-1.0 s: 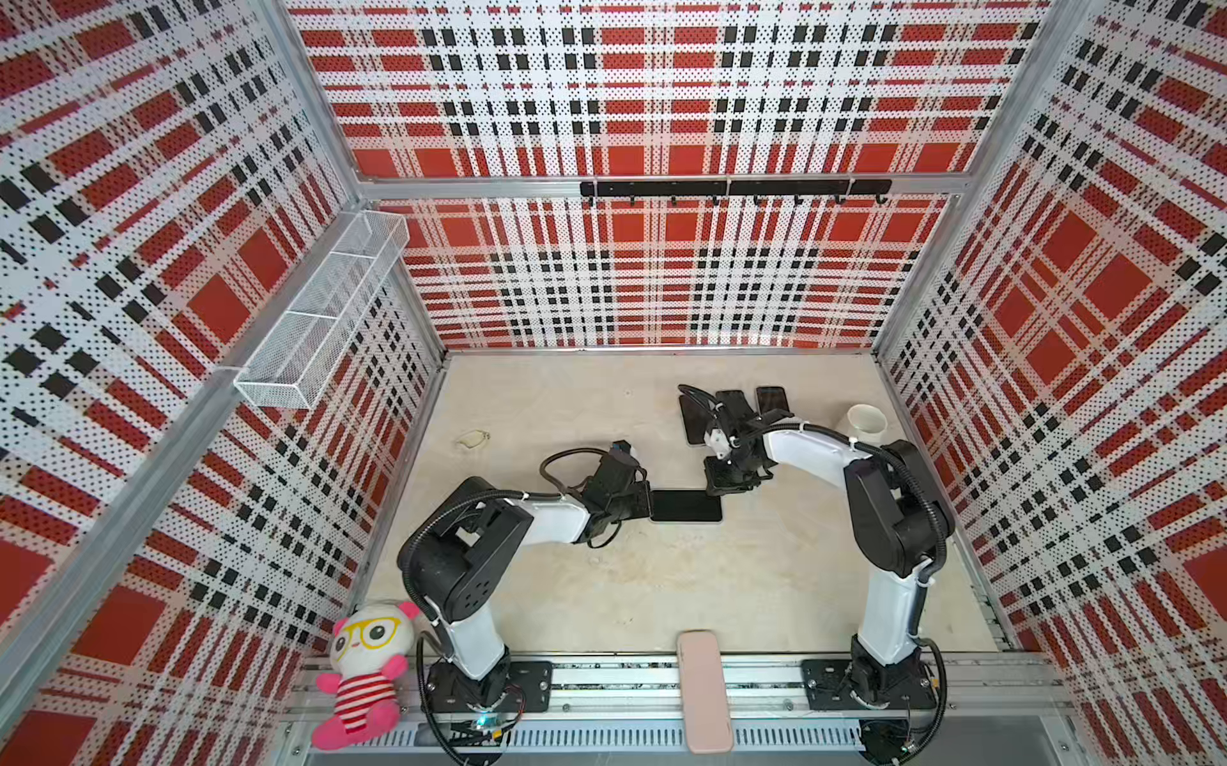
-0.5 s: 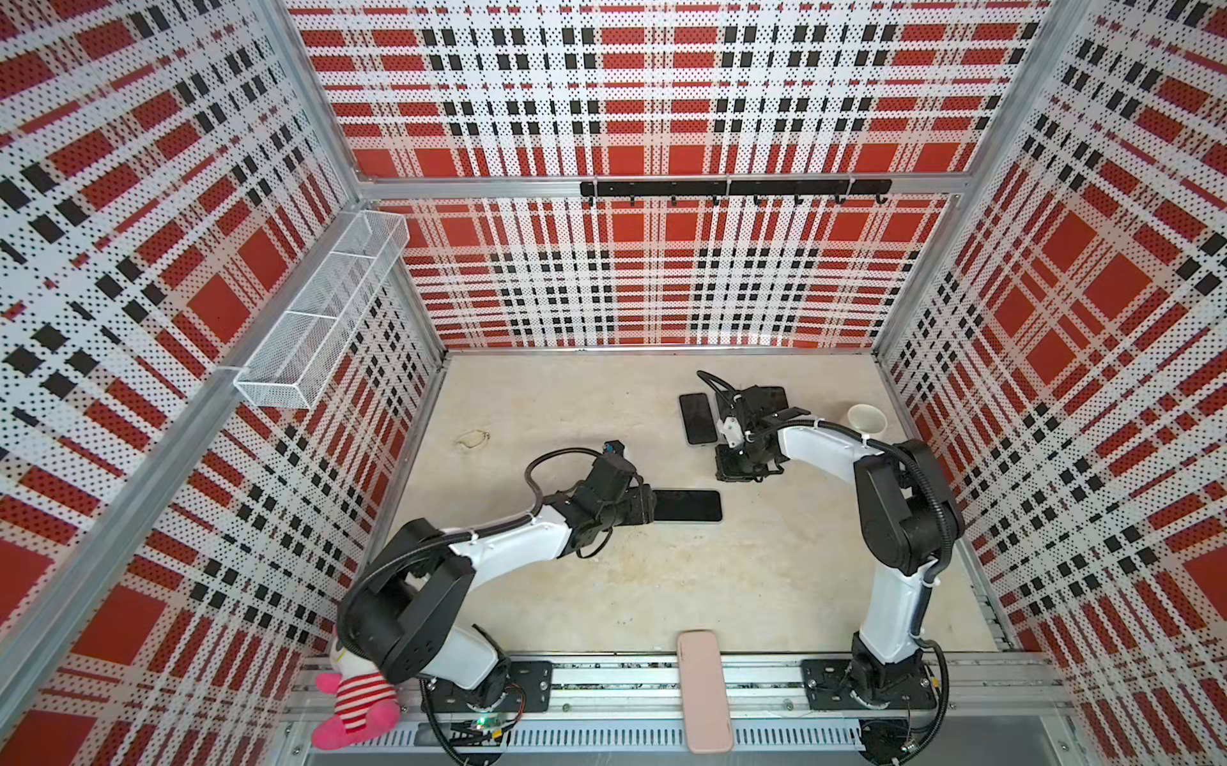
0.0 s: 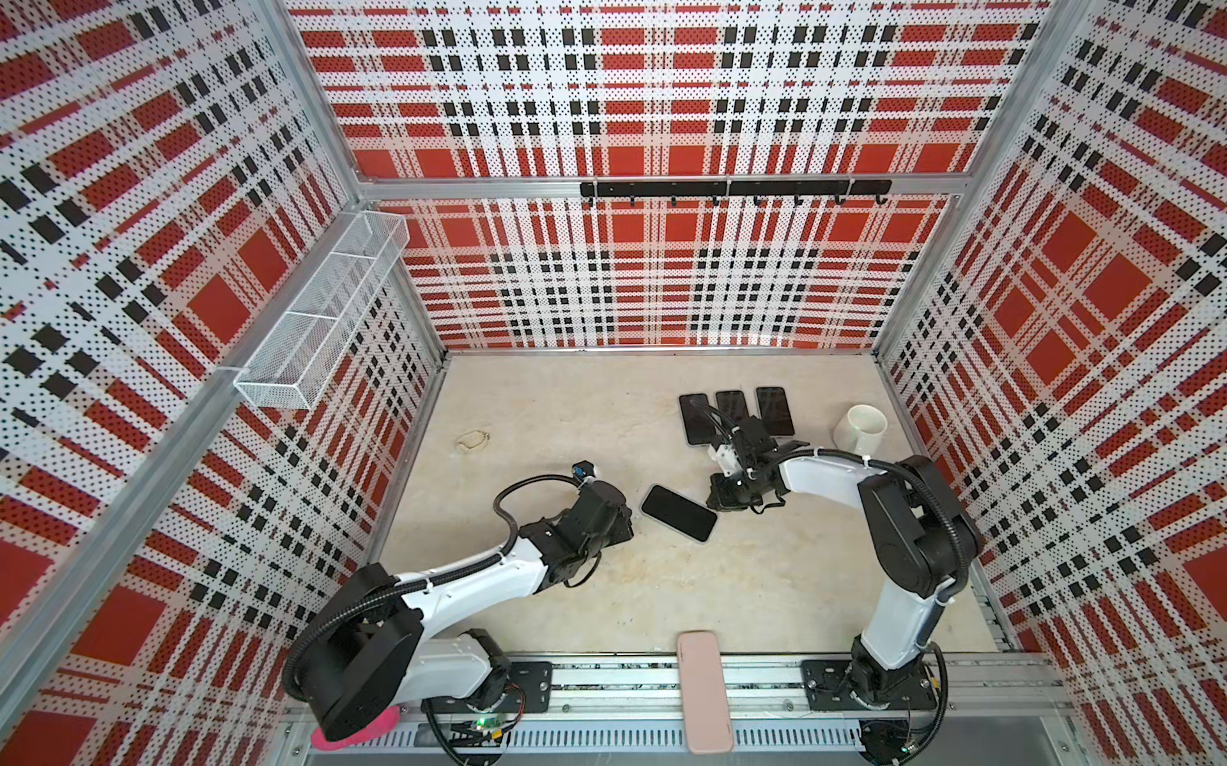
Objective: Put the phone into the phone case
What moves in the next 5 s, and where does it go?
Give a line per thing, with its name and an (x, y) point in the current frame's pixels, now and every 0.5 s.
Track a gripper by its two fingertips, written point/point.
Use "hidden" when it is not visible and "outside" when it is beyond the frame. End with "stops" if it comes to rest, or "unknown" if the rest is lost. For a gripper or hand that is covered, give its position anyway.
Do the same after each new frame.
black phone in case: (679, 511) (642, 519) (642, 521) (642, 521) (642, 521) (637, 502) (640, 437) (648, 423) stops
robot's left gripper: (613, 516)/(628, 511) (598, 530)/(620, 520) (610, 504)/(657, 509) (618, 517)/(661, 534) (621, 521)/(659, 535) (618, 501)/(651, 510) (625, 442)/(656, 440) (637, 430)/(667, 426) (632, 432)/(672, 429) (535, 425)/(585, 417) (464, 468)/(512, 446)
robot's right gripper: (708, 505)/(711, 505) (653, 543)/(657, 543) (695, 496)/(714, 496) (717, 504)/(757, 504) (724, 507)/(763, 508) (732, 501)/(771, 503) (737, 508)/(777, 510) (742, 510)/(782, 513) (748, 503)/(792, 506) (788, 474)/(839, 477) (801, 467)/(852, 468)

